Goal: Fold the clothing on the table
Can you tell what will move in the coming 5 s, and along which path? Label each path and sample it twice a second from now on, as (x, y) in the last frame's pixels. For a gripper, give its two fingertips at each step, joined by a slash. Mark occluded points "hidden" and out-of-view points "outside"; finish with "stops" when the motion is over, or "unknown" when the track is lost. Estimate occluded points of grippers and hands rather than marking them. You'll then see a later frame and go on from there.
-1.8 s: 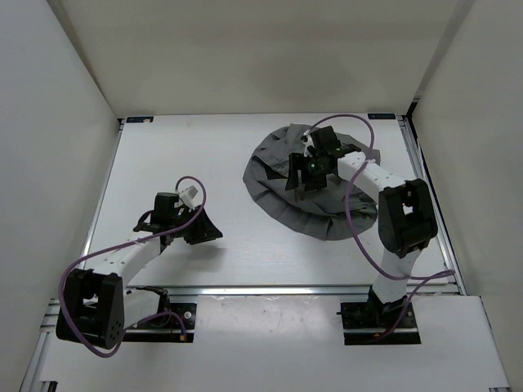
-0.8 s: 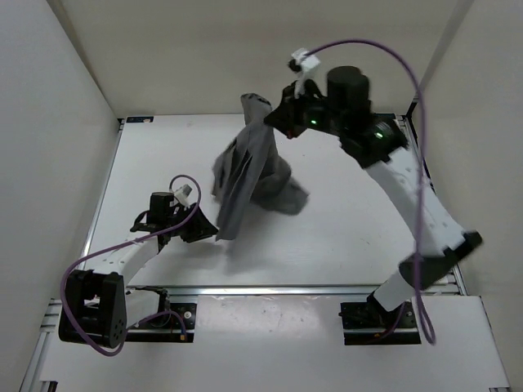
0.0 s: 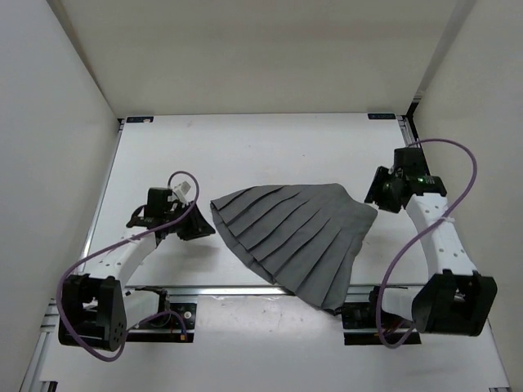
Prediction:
grey pleated skirt: (298, 234) (298, 234) (298, 238) (295, 248) (292, 250) (292, 249) (290, 248) (287, 247) (275, 252) (281, 255) (284, 248)
robot's left gripper: (210, 232)/(214, 230) (248, 189)/(254, 189) (251, 218)/(252, 218) (236, 245)/(236, 245) (227, 236)/(227, 236) (223, 233)/(223, 233) (221, 233)/(221, 233) (220, 232)/(220, 232) (215, 225)/(215, 225) (214, 222)/(214, 222) (216, 217)/(216, 217)
robot's right gripper: (366, 200)/(379, 206) (335, 187)/(350, 192) (343, 205)/(355, 211) (349, 207)/(360, 214) (350, 203)/(359, 208) (346, 200)/(354, 205) (353, 197)/(360, 201) (344, 198)/(344, 198) (279, 186)/(279, 186) (326, 272)/(326, 272) (317, 214)/(317, 214)

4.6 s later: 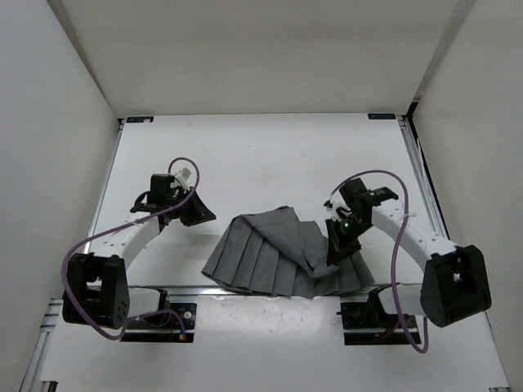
grey pleated skirt: (284, 256) (283, 242) (273, 213) (274, 230) (277, 233) (278, 233) (279, 233) (279, 233) (275, 189) (278, 175) (286, 185)
robot's left gripper: (215, 217)/(215, 217) (218, 217)/(218, 217) (217, 215)/(217, 215) (215, 218)/(215, 218) (232, 199)/(237, 197) (238, 204)/(248, 202) (246, 203)/(254, 201) (260, 204)/(260, 204) (241, 129)/(241, 129) (230, 139)/(230, 139) (217, 136)/(217, 136)
robot's right gripper: (327, 262)/(327, 262) (315, 166)/(315, 166) (252, 166)/(252, 166) (337, 219)/(337, 219) (342, 232)/(342, 232) (343, 235)/(343, 235) (342, 238)/(342, 238) (341, 235)/(341, 235) (350, 165)/(350, 165) (353, 149)/(353, 149) (381, 148)/(381, 148)

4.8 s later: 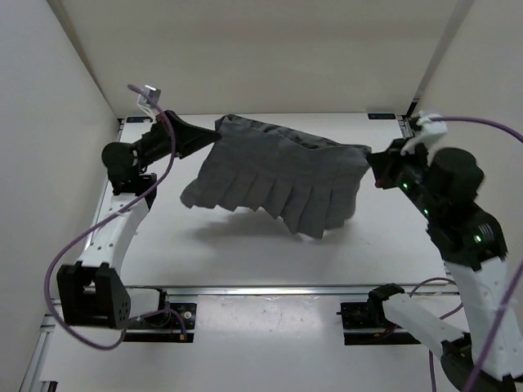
grey pleated skirt: (283, 174) (292, 204) (288, 202) (286, 214) (282, 223) (282, 225) (282, 227) (281, 223) (280, 218) (275, 222) (271, 233)
robot's left gripper: (221, 134)/(221, 134) (230, 134)/(230, 134) (240, 151)/(240, 150) (234, 165)/(234, 165) (235, 162)/(235, 162) (231, 162)/(231, 161) (227, 199)/(228, 198) (239, 159)/(240, 158) (245, 155)/(246, 154) (230, 170)/(231, 169) (223, 180)/(223, 179)
robot's right gripper: (369, 153)/(369, 153) (358, 140)/(358, 140) (341, 157)/(341, 157) (335, 176)/(335, 176) (342, 184)/(342, 184) (340, 168)/(340, 168) (324, 235)/(324, 235) (334, 203)/(334, 203) (326, 187)/(326, 187) (321, 221)/(321, 221) (324, 227)/(324, 227)

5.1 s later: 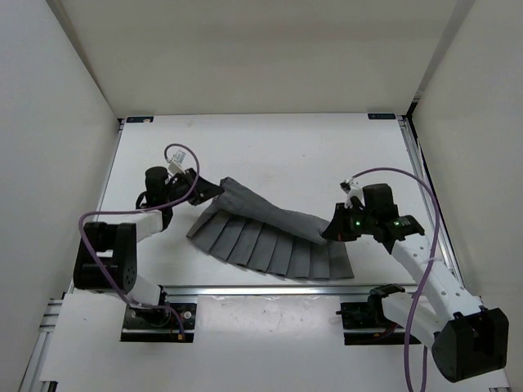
grey pleated skirt: (270, 235) (272, 242) (272, 242) (270, 227) (269, 212) stops
robot's left gripper: (221, 189)/(222, 188) (212, 224)/(217, 222) (212, 197)/(212, 197) (219, 225)/(219, 225) (219, 208)/(219, 208) (209, 201)/(209, 201) (181, 208)/(181, 208) (187, 214)/(187, 214) (196, 216)/(196, 216) stops
robot's right gripper: (323, 234)/(323, 234) (330, 240)/(333, 240) (318, 230)/(318, 230) (318, 232)/(318, 232) (317, 177)/(323, 179) (338, 203)/(349, 207) (330, 206)/(340, 212) (331, 204)/(341, 209) (306, 204)/(313, 210) (330, 196)/(340, 202) (315, 205)/(322, 211)

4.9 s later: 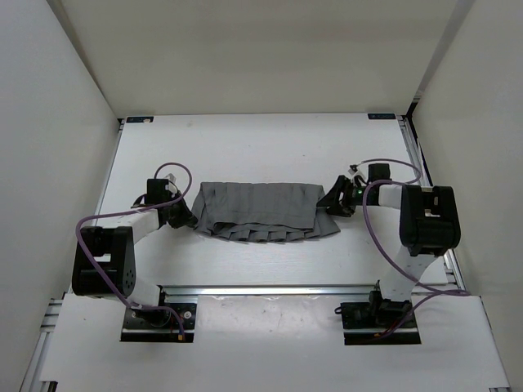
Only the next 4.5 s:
grey pleated skirt: (265, 212) (269, 214) (291, 211) (276, 210) (263, 208) (256, 206) (256, 205) (257, 209) (258, 213) (258, 215)
robot's left gripper: (196, 219)/(196, 219) (201, 220)/(201, 220) (240, 230)/(240, 230) (247, 225)/(247, 225) (241, 224)/(241, 224) (231, 219)/(231, 219) (216, 190)/(216, 190) (244, 227)/(244, 227) (230, 202)/(231, 201) (208, 223)/(213, 222)
robot's right gripper: (317, 204)/(324, 211) (304, 216)/(304, 216) (337, 197)/(337, 197) (288, 188)/(288, 188) (252, 190)/(252, 190) (237, 194)/(242, 197) (256, 172)/(259, 174) (275, 205)/(279, 208) (289, 193)/(294, 195) (341, 195)/(350, 200)

